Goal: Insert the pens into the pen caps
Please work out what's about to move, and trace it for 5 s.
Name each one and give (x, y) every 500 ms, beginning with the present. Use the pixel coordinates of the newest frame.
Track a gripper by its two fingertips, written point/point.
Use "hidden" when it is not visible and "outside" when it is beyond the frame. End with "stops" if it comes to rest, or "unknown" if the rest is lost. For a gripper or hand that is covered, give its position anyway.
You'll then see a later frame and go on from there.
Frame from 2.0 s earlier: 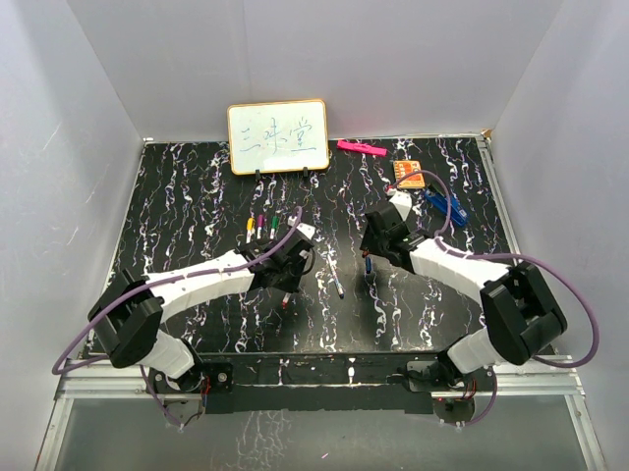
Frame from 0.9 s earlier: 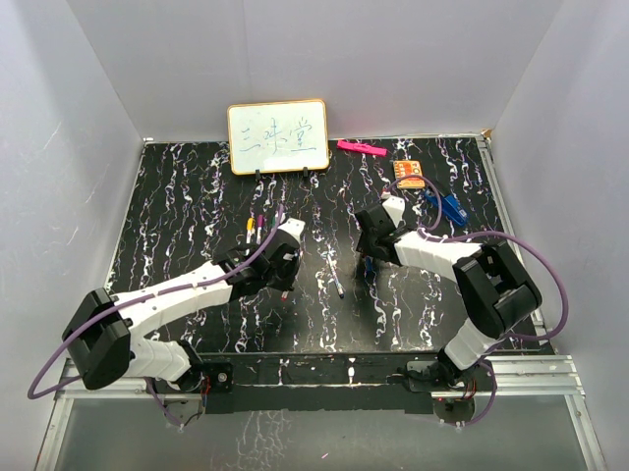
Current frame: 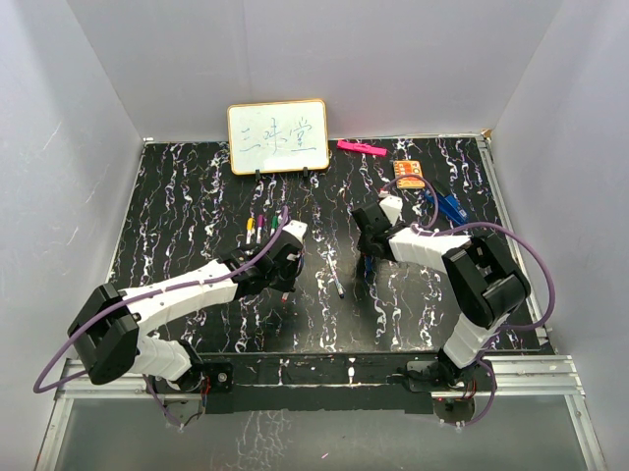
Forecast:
white pen with red tip: (293, 278) (302, 275) (319, 269) (333, 263) (336, 261) (335, 259) (335, 258) (333, 257) (332, 256) (330, 255) (327, 253)
red pen cap: hidden hidden (352, 223) (344, 224) (342, 222) (341, 220) (339, 221) (337, 224) (334, 227) stops
left gripper: (289, 284)/(295, 285) (298, 281)/(303, 281) (316, 275)/(320, 273) (332, 271)/(335, 268) (334, 270)/(337, 267) (333, 270)/(336, 267) (333, 269)/(336, 266) (332, 268)/(335, 265) (331, 265)/(334, 263) (329, 263)/(332, 260) (327, 260)/(330, 257)
right gripper: (362, 253)/(369, 256) (359, 240)/(364, 244) (351, 221)/(354, 226) (343, 222)/(346, 227) (341, 221)/(344, 225) (341, 219)/(344, 223) (339, 219)/(342, 224) (336, 221)/(339, 226) (333, 224)/(336, 229) stops

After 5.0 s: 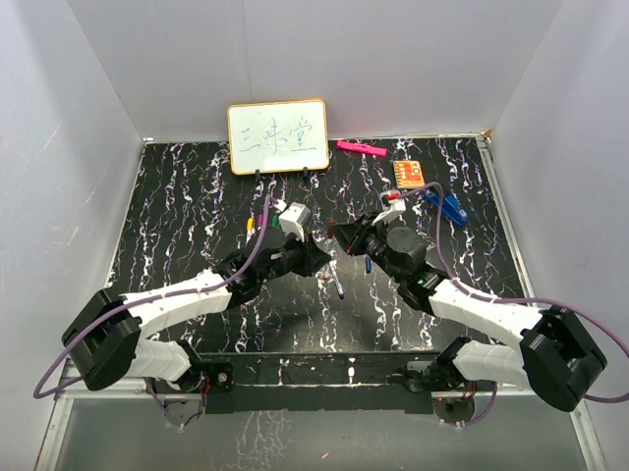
white pen with red tip: (327, 253) (318, 251) (299, 222) (292, 205) (287, 231) (287, 239) stops
red pen cap: (330, 230) (319, 231) (293, 201) (284, 184) (285, 207) (290, 219) (290, 223) hidden (290, 223) stops
left gripper: (326, 260)/(330, 257) (317, 259)/(320, 256) (298, 228)/(302, 225) (292, 211)/(296, 208) (283, 234)/(290, 234) (283, 240)/(290, 240) (281, 242)/(292, 242) (293, 248)/(307, 248) (315, 262)/(331, 263) (325, 273)/(342, 275) (327, 275)/(347, 277)
right gripper: (329, 228)/(332, 233) (319, 229)/(322, 234) (307, 264)/(317, 276) (317, 280)/(327, 294) (339, 264)/(357, 268) (346, 259)/(367, 263) (352, 255)/(373, 259) (357, 252)/(379, 257) (366, 248)/(389, 253) (372, 251)/(394, 257) (373, 251)/(395, 258)

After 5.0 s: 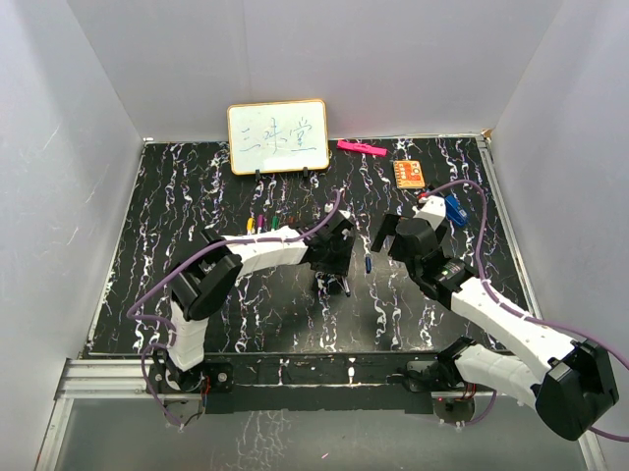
white pen with blue tip: (341, 275) (366, 268) (370, 267) (371, 267) (371, 267) (370, 268) (360, 268) (353, 266) (345, 264) (335, 259) (326, 254)
left gripper: (327, 275)/(347, 277) (320, 272)/(340, 277) (306, 281)/(325, 286) (299, 287)/(317, 292) (299, 288)/(318, 292) (300, 284)/(318, 287) (300, 282)/(318, 285) (303, 279)/(322, 281) (317, 271)/(336, 273) (324, 261)/(342, 265) (317, 259)/(332, 263)
right gripper: (374, 251)/(395, 258) (373, 251)/(394, 258) (374, 261)/(391, 267) (371, 270)/(387, 275) (365, 276)/(381, 281) (361, 282)/(377, 288) (348, 283)/(364, 289) (343, 276)/(361, 281) (355, 260)/(376, 265) (363, 258)/(385, 263) (363, 259)/(385, 264)

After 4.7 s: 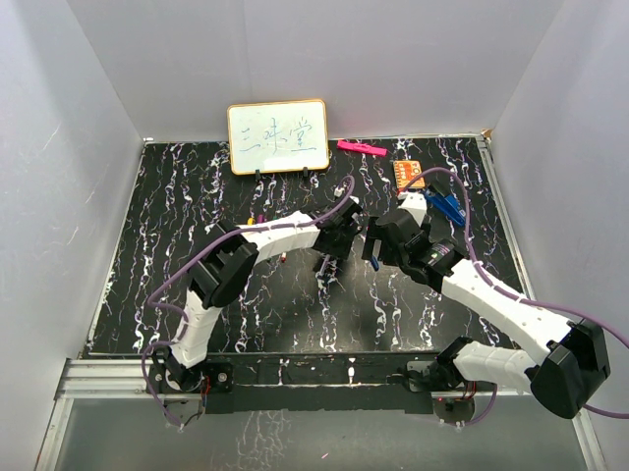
white pen with blue tip: (329, 255) (322, 253) (319, 252) (316, 250) (313, 252) (304, 262) (307, 275) (315, 280) (319, 279) stops
blue pen cap: (374, 263) (374, 263) (374, 263) (374, 263) (374, 263) hidden (374, 263) (374, 263) (374, 263) (371, 269) (360, 249)
left gripper: (322, 258)/(340, 262) (313, 260)/(325, 263) (310, 258)/(320, 261) (308, 256)/(316, 259) (307, 256)/(313, 259) (299, 264)/(305, 267) (302, 279)/(307, 279) (311, 285)/(316, 283) (316, 285)/(320, 282) stops
right gripper: (364, 259)/(385, 264) (363, 259)/(384, 264) (362, 260)/(384, 264) (360, 259)/(381, 263) (361, 262)/(380, 266) (363, 267)/(379, 269) (365, 267)/(379, 268) (367, 265)/(378, 265) (369, 264)/(376, 264) (368, 265)/(375, 265) (357, 248)/(363, 250)

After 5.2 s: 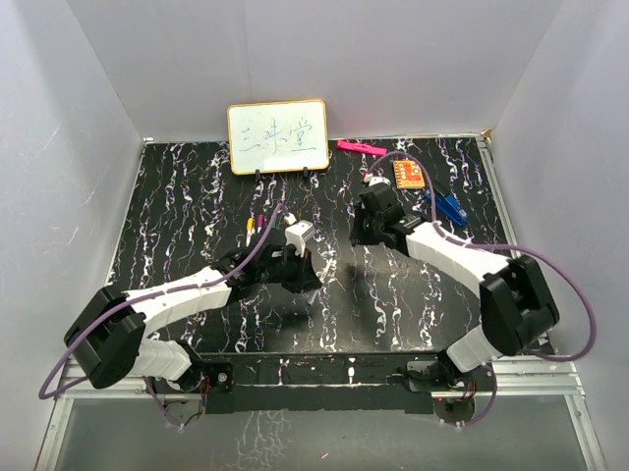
white pen with blue tip: (321, 281) (326, 271) (331, 266) (332, 262) (332, 259) (331, 257) (330, 257) (330, 257) (326, 256) (320, 255) (312, 256)
blue pen cap: (355, 238) (344, 229) (345, 219) (344, 218) (343, 218) (340, 221) (337, 223) (335, 226) (329, 231) (321, 232) (314, 232)
left gripper: (317, 287)/(322, 284) (323, 278)/(327, 275) (329, 273)/(333, 270) (330, 271)/(334, 268) (330, 269)/(334, 266) (329, 268)/(333, 265) (328, 267)/(332, 264) (328, 266)/(332, 263) (325, 263)/(329, 260) (319, 262)/(323, 259) (311, 262)/(315, 259)
right gripper: (352, 239)/(358, 242) (342, 228)/(346, 233) (343, 218)/(346, 223) (342, 217)/(345, 222) (341, 217)/(344, 222) (338, 219)/(341, 224) (336, 221)/(339, 225) (333, 224)/(336, 229) (327, 229)/(330, 234) (318, 231)/(322, 236) (312, 232)/(316, 237)

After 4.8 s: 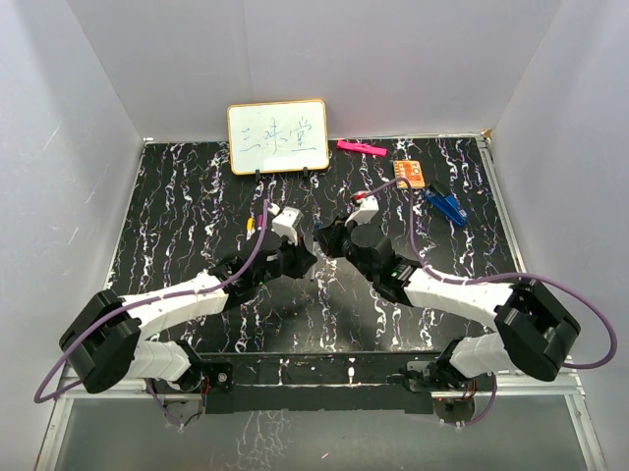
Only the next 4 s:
white pen with blue tip: (314, 255) (308, 256) (305, 254) (305, 245) stops
blue pen cap: (316, 232) (311, 234) (307, 232) (306, 223) (309, 221) (312, 218) (312, 219) stops
left gripper: (313, 262)/(317, 259) (307, 263)/(311, 260) (304, 262)/(308, 259) (303, 251)/(308, 249) (302, 247)/(308, 247) (300, 244)/(308, 244) (291, 230)/(304, 228) (277, 205)/(295, 200) (232, 215)/(251, 209)
right gripper: (314, 232)/(318, 236) (309, 234)/(313, 239) (309, 235)/(316, 240) (330, 237)/(346, 241) (344, 242)/(362, 247) (358, 248)/(378, 252) (364, 253)/(384, 257) (373, 257)/(394, 262) (399, 252)/(419, 262)

